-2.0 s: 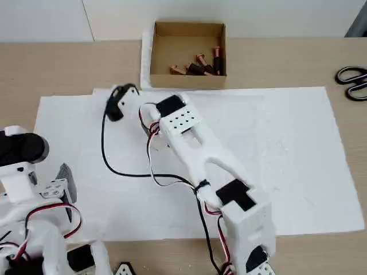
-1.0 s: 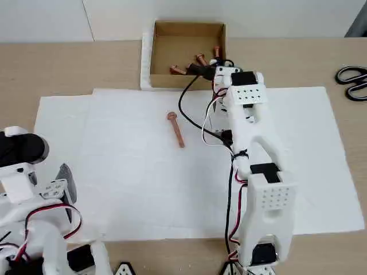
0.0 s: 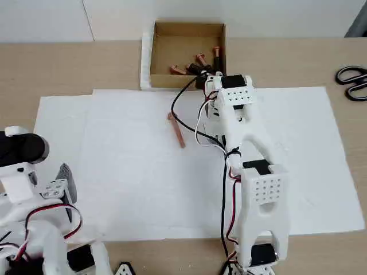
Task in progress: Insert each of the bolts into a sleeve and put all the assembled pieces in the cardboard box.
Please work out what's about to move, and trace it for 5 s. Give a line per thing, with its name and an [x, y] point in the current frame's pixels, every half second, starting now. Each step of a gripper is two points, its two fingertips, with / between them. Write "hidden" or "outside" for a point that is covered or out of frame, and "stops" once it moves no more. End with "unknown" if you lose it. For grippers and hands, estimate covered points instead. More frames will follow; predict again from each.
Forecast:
left gripper: [36, 162]/[64, 164] [36, 162]/[64, 164] [36, 160]/[65, 163] [42, 140]/[71, 141] [72, 119]/[100, 119] [137, 96]/[162, 94] [161, 106]/[185, 104] [164, 112]/[188, 109] [164, 116]/[182, 115] [166, 119]/[177, 120] [168, 114]/[176, 115]
right gripper: [208, 117]/[221, 116] [218, 114]/[228, 113] [227, 103]/[237, 101] [234, 98]/[244, 97] [240, 96]/[250, 96] [246, 98]/[256, 98] stops

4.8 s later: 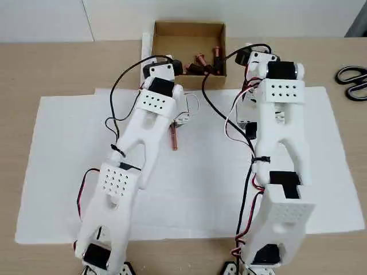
copper bolt: [173, 132] [172, 119] [160, 96] [146, 88] [132, 81] [141, 87] [130, 103] [150, 109] [168, 118] [175, 121] [180, 122]
black sleeve: hidden hidden hidden hidden [229, 138] [222, 139] [212, 141] [197, 148] [194, 150] [193, 151] [192, 152]
left gripper: [168, 120]/[176, 120] [168, 106]/[176, 107] [155, 84]/[164, 84] [141, 77]/[151, 77] [126, 71]/[138, 71] [135, 78]/[147, 79] [121, 98]/[138, 99] [143, 104]/[157, 104] [162, 114]/[175, 113] [169, 116]/[182, 116] [173, 117]/[187, 118]
right gripper: [245, 100]/[256, 100] [243, 99]/[253, 99] [238, 92]/[251, 91] [230, 111]/[243, 110] [223, 131]/[236, 129] [214, 135]/[228, 131] [203, 137]/[218, 132] [189, 145]/[203, 139] [186, 147]/[199, 141] [185, 148]/[197, 142] [183, 149]/[196, 144]

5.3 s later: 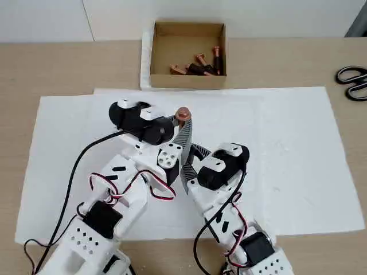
copper bolt: [183, 123] [184, 125] [186, 128] [187, 131] [187, 139] [185, 146] [185, 149] [193, 152] [223, 136] [241, 111] hidden
black sleeve: [191, 152] [191, 153] [190, 154] [190, 155] [189, 155] [187, 155] [187, 155] [193, 155] [223, 139] [230, 82] [212, 42]
left gripper: [176, 117]/[190, 119] [178, 119]/[191, 122] [179, 122]/[193, 124] [181, 126]/[194, 128] [181, 136]/[193, 138] [180, 143]/[192, 145] [168, 142]/[186, 145] [126, 136]/[158, 141] [74, 147]/[106, 146] [76, 154]/[108, 154] [76, 155]/[108, 155]
right gripper: [182, 150]/[194, 144] [182, 151]/[194, 145] [182, 152]/[194, 146] [182, 152]/[194, 147] [181, 152]/[194, 147] [179, 153]/[192, 147] [179, 153]/[192, 147] [185, 150]/[199, 144] [215, 133]/[230, 129] [222, 76]/[237, 73] [205, 37]/[218, 34]

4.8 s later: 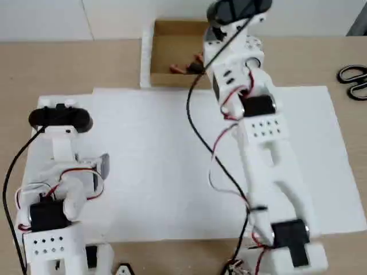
copper bolt: hidden [205, 56] [205, 58] [202, 62] stops
black sleeve: [215, 34] [207, 53] [205, 58] [202, 62] stops
left gripper: [75, 154]/[107, 154] [78, 157]/[109, 157] [79, 158]/[110, 158] [79, 158]/[110, 158] [79, 158]/[110, 158] [79, 158]/[110, 158] [79, 158]/[110, 158] [79, 158]/[110, 158] [79, 157]/[110, 157] [80, 158]/[111, 157] [83, 158]/[112, 158]
right gripper: [208, 30]/[221, 27] [201, 48]/[213, 46] [199, 53]/[210, 51] [197, 58]/[209, 55] [198, 56]/[218, 51] [199, 53]/[228, 47] [202, 44]/[239, 38] [221, 43]/[270, 36] [252, 103]/[314, 95] [249, 135]/[307, 128] [236, 157]/[286, 152]

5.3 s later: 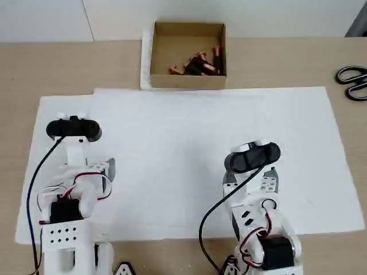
right gripper: [228, 170]/[274, 167] [227, 170]/[270, 166] [225, 170]/[267, 166] [224, 170]/[264, 166] stops

